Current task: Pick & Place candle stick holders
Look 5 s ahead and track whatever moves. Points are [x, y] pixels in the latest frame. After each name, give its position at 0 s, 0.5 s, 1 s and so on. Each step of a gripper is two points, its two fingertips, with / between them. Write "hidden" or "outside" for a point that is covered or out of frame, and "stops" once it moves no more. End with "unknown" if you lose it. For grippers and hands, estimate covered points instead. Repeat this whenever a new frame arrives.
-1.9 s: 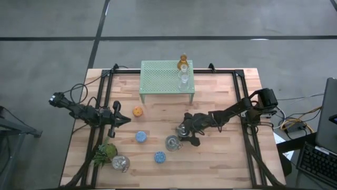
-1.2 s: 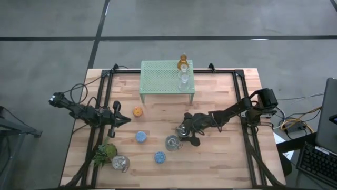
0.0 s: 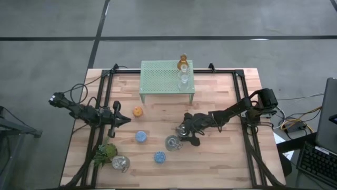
silver metal tin: [182, 131] [182, 131] [181, 131] [180, 131] [179, 130] [176, 128] [169, 125] [164, 110] [164, 92] [164, 78] [164, 73]
robot's right gripper: [180, 140]/[178, 128] [178, 139]/[176, 128] [175, 138]/[174, 126] [176, 139]/[175, 128] [177, 138]/[176, 127] [172, 136]/[171, 125] [165, 133]/[164, 120] [160, 117]/[160, 104] [158, 97]/[161, 86] [156, 77]/[161, 68] [156, 74]/[164, 66]

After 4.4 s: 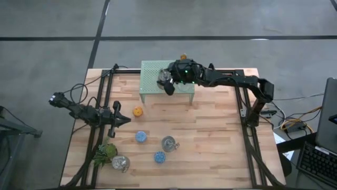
robot's right gripper: [157, 81]/[162, 72] [156, 72]/[164, 65] [157, 75]/[164, 67] [155, 80]/[161, 71] [155, 76]/[162, 67] [153, 77]/[160, 68] [153, 79]/[161, 71] [152, 83]/[160, 75] [152, 80]/[161, 73] [152, 76]/[161, 67] [150, 92]/[154, 83]

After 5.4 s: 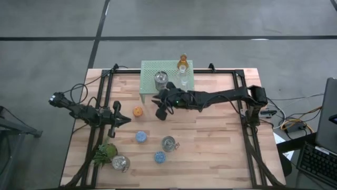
silver metal tin: [161, 81] [161, 81] [161, 81] [161, 81] [162, 80] [164, 77] [166, 75] stops
robot's right gripper: [152, 100]/[153, 97] [156, 104]/[156, 104] [157, 102]/[157, 102] [154, 94]/[154, 94] [156, 90]/[156, 90] [159, 84]/[159, 84] [160, 79]/[160, 79] [156, 89]/[156, 89] [163, 117]/[163, 117] [170, 138]/[170, 134] [172, 149]/[173, 137]

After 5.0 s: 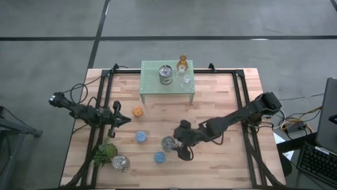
glass jar with clasp: [169, 144] [169, 144] [169, 144] [169, 144] [168, 144] [165, 146] [161, 145] [157, 144] [153, 144] [149, 144] [148, 143]
robot's right gripper: [172, 149]/[173, 137] [175, 154]/[174, 140] [175, 153]/[175, 140] [174, 151]/[174, 138] [170, 151]/[170, 138] [167, 153]/[167, 140] [161, 150]/[162, 138] [156, 150]/[158, 137] [152, 149]/[154, 136] [147, 150]/[149, 137] [150, 149]/[151, 138]

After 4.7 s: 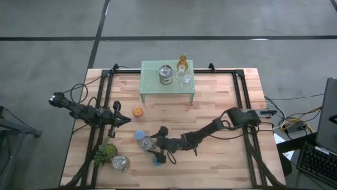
robot's right gripper: [147, 150]/[149, 137] [152, 147]/[153, 138] [154, 143]/[154, 141] [162, 140]/[162, 140] [183, 135]/[183, 135] [199, 134]/[199, 134] [195, 137]/[195, 137] [175, 145]/[174, 141] [167, 114]/[167, 106] [168, 83]/[169, 77] [164, 80]/[165, 76]

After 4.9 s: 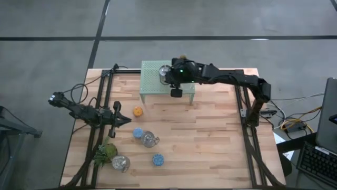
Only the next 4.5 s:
silver metal tin: [166, 75] [166, 75] [166, 74] [167, 71] hidden hidden hidden [170, 64] stops
robot's right gripper: [165, 81]/[165, 77] [164, 78]/[164, 75] [165, 77]/[165, 75] [166, 74]/[166, 74] [168, 73]/[168, 73] [170, 72]/[170, 72] [169, 68]/[169, 68] [171, 65]/[171, 65] [171, 64]/[171, 64] [168, 65]/[169, 65]

